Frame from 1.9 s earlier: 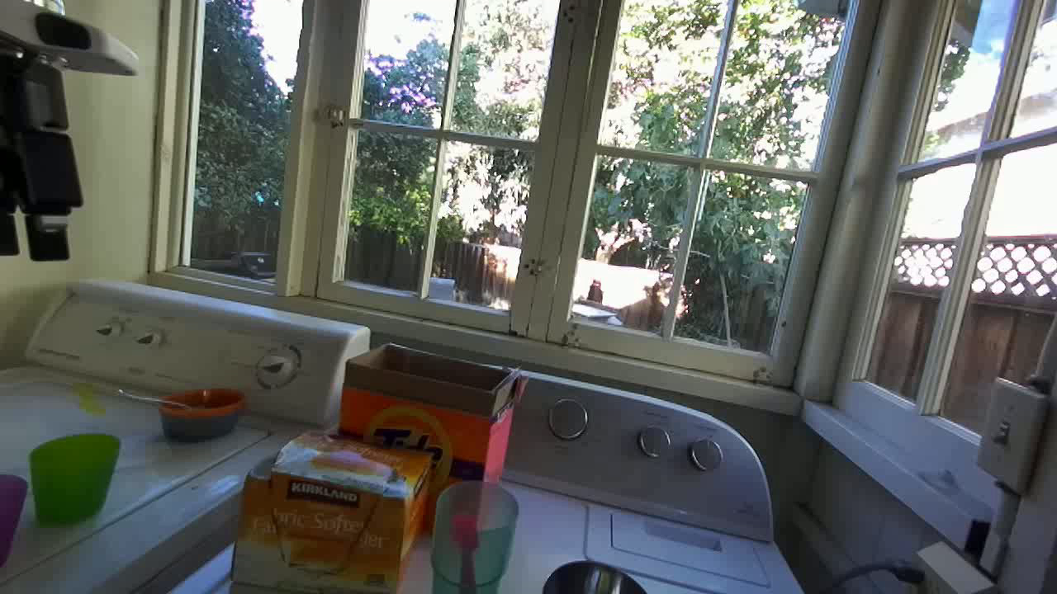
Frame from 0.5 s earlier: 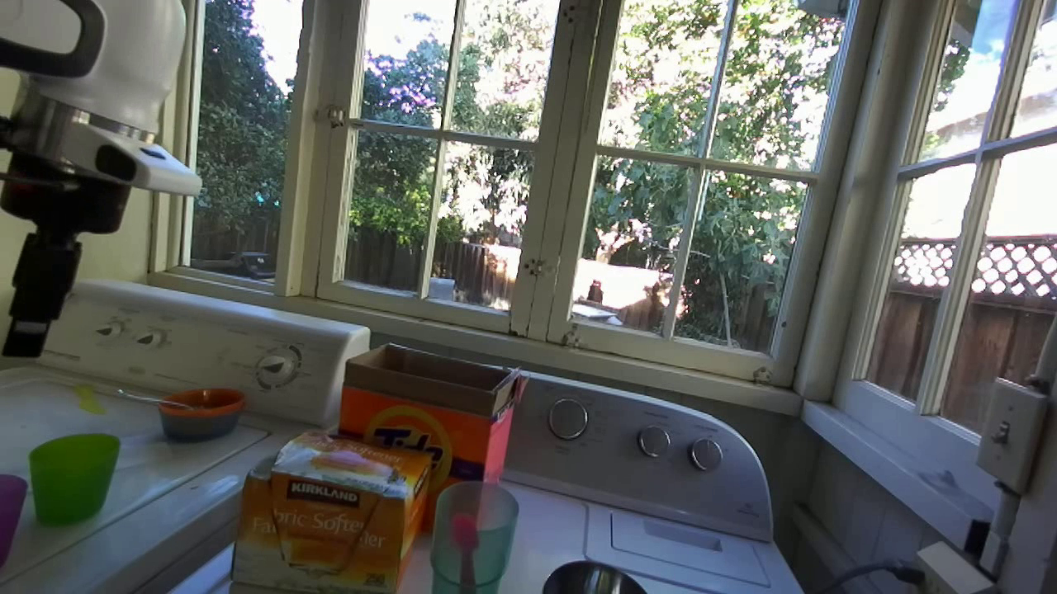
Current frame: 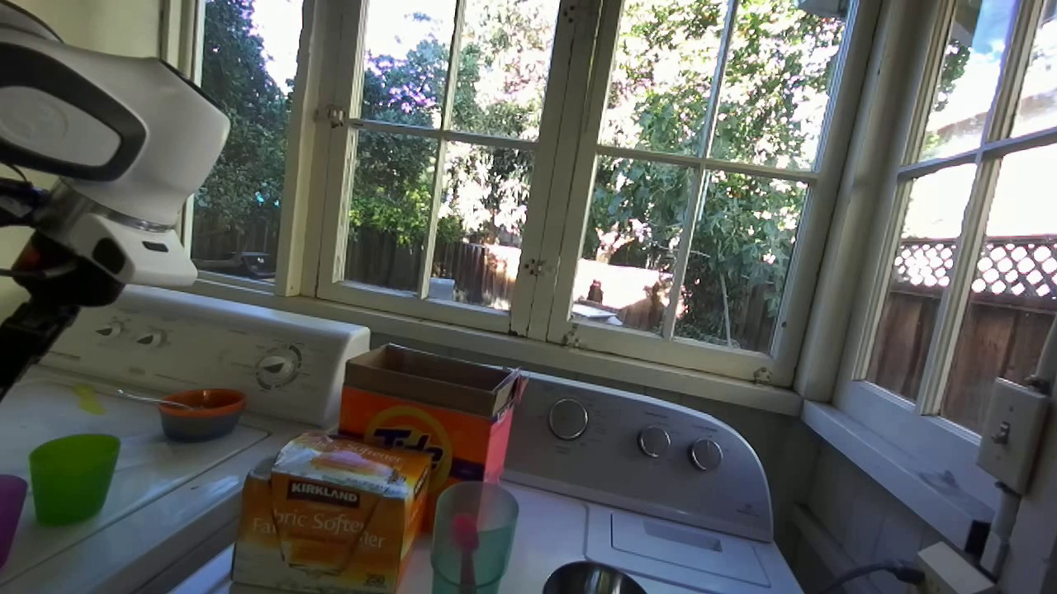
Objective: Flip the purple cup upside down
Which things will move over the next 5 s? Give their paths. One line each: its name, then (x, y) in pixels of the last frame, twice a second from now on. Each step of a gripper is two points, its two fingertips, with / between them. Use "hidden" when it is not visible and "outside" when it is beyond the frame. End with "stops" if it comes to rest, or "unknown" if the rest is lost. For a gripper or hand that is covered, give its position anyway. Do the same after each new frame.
gripper: outside/(21, 365) outside/(36, 399) outside/(39, 410) outside/(23, 441) outside/(3, 474) outside/(18, 477) outside/(19, 481) outside/(27, 485) outside/(37, 481) outside/(44, 482) outside/(57, 473)

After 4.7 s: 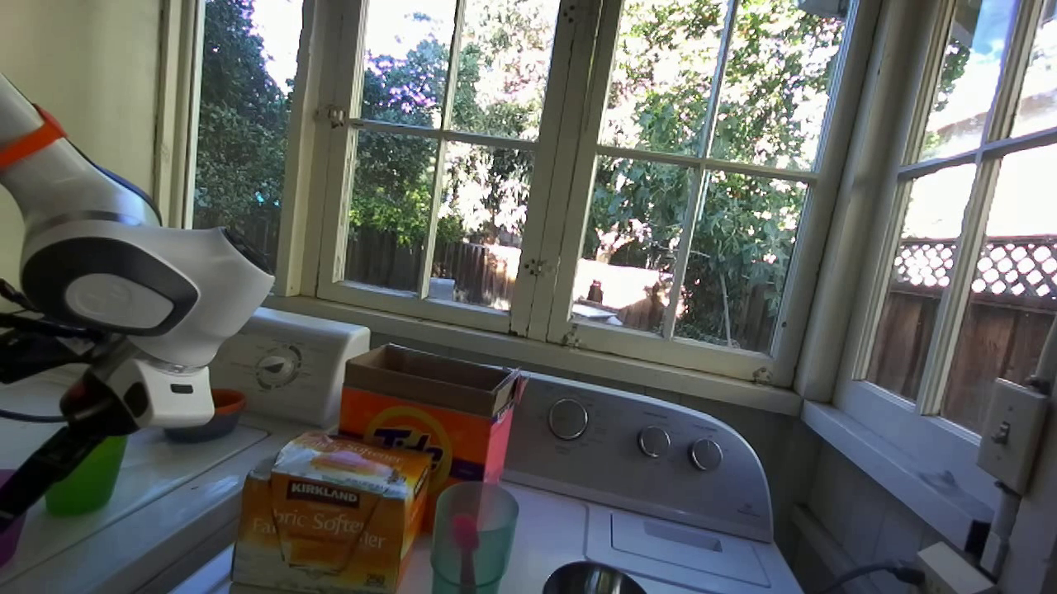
gripper: outside/(52, 475) outside/(56, 480) outside/(46, 486) outside/(32, 496) outside/(21, 503) outside/(28, 504) outside/(42, 498) outside/(42, 507) stops

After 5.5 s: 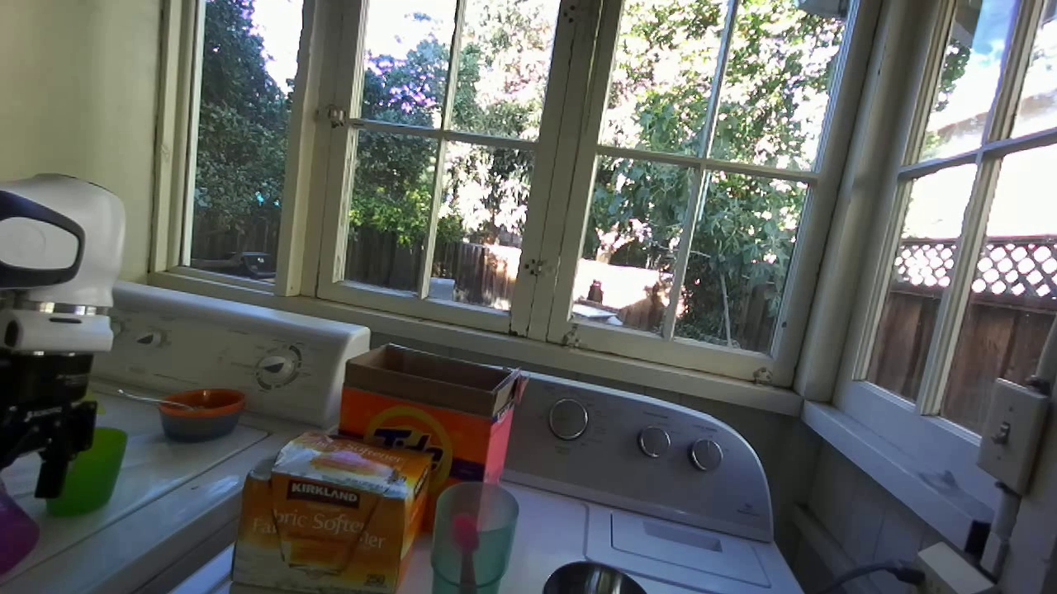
gripper: outside/(45, 499) outside/(44, 500) outside outside outside outside outside outside outside outside outside

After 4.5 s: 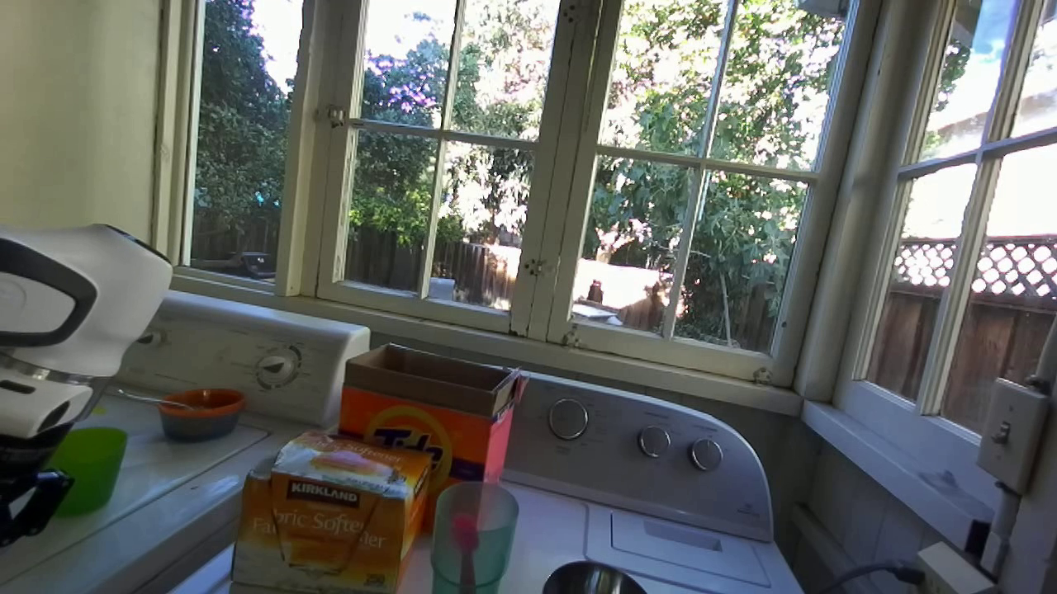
purple plastic cup: hidden (0, 549) (4, 538) (10, 523) (12, 520) (13, 515) (12, 514) (3, 520) (0, 521) stops
gripper: outside outside outside/(12, 527) outside/(35, 507) outside/(37, 502) outside/(56, 491) outside/(39, 499) outside/(13, 513) outside/(8, 518) outside/(19, 520) outside/(10, 523)

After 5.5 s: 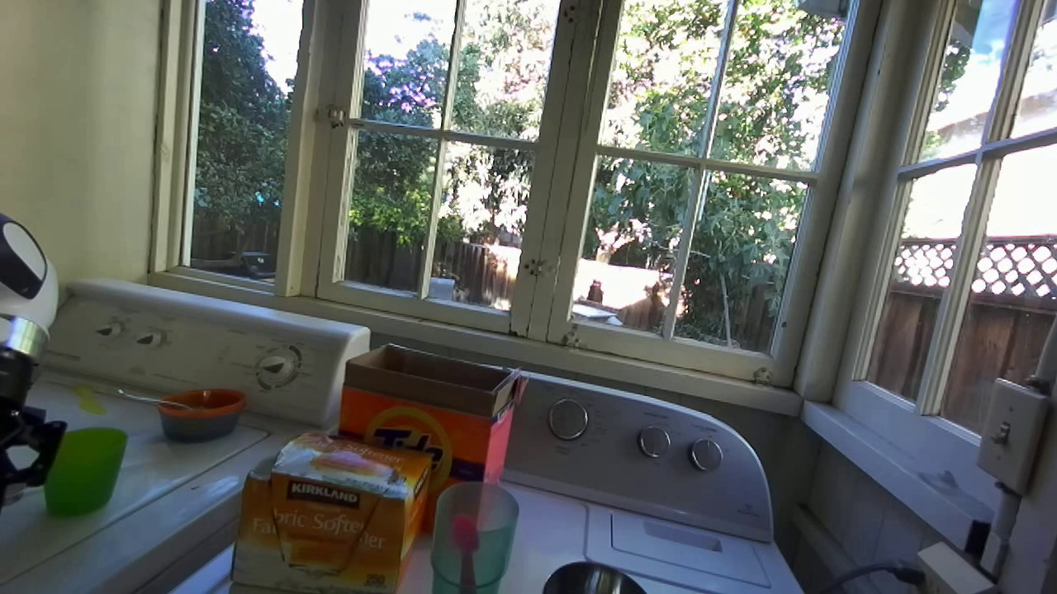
gripper: outside outside outside outside outside outside/(1, 514) outside/(15, 513) outside/(23, 506) outside/(24, 502) outside/(20, 501) outside

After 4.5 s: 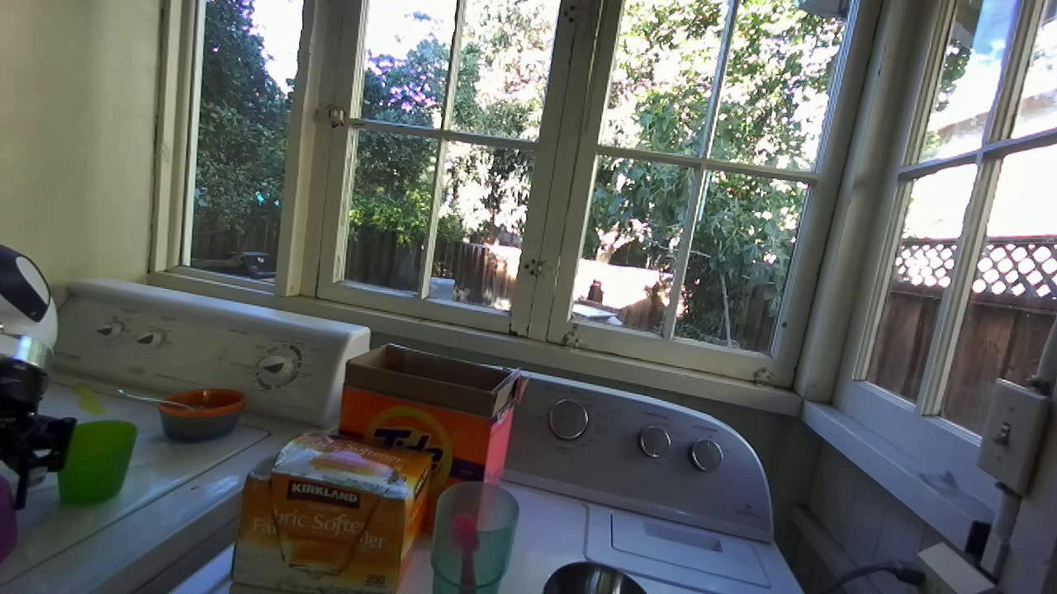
gripper: outside/(19, 501) outside outside outside outside outside/(6, 515) outside/(20, 511) outside/(35, 497) outside/(45, 474) outside/(72, 457) outside/(88, 437)

